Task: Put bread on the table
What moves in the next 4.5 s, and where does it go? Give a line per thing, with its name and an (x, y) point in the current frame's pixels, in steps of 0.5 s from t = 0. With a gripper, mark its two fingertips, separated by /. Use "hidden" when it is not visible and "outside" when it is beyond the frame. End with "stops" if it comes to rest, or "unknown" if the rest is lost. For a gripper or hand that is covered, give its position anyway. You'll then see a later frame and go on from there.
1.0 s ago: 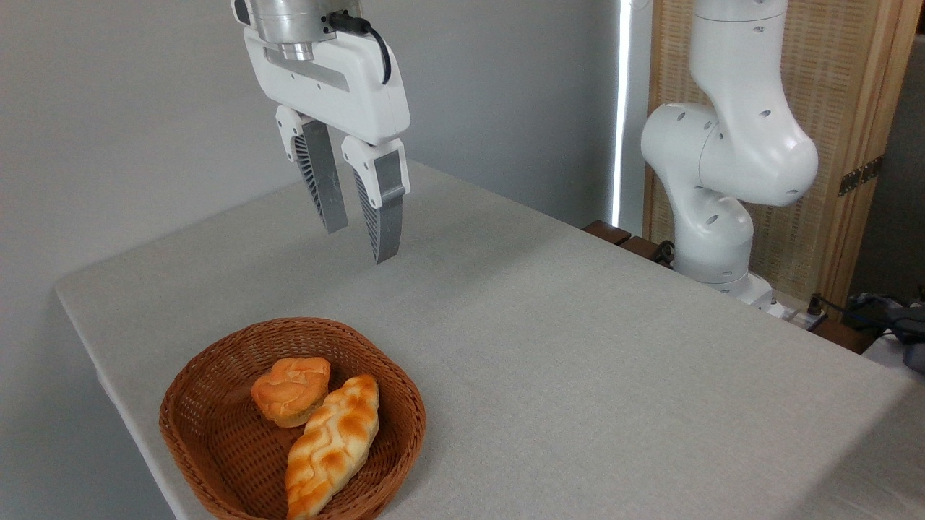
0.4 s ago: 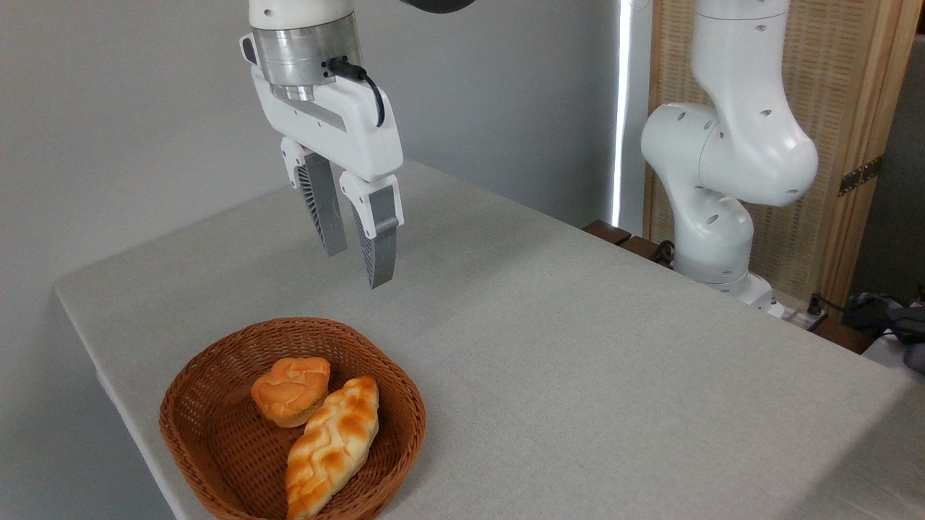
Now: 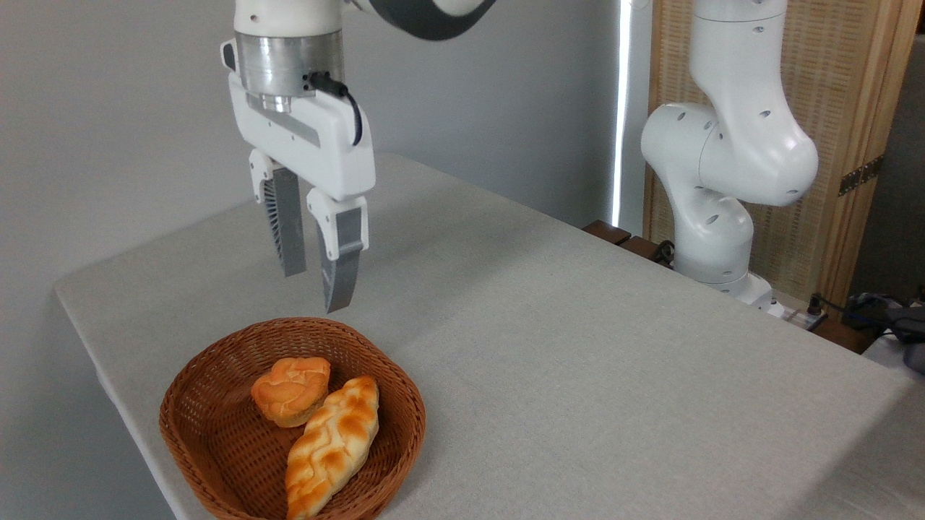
round orange bread roll: (292, 390) (292, 390) (292, 390) (285, 390) (279, 390) (331, 326) (378, 294) (405, 306) (416, 310) (421, 312)
robot gripper: (295, 273)/(335, 309) (267, 334)/(301, 374) (273, 347)/(305, 389) (280, 358)/(304, 390) (286, 370)/(302, 391) (337, 305)/(353, 323) (381, 273)/(396, 289) (390, 270)/(409, 291) (359, 238)/(390, 266) (335, 227)/(377, 257)

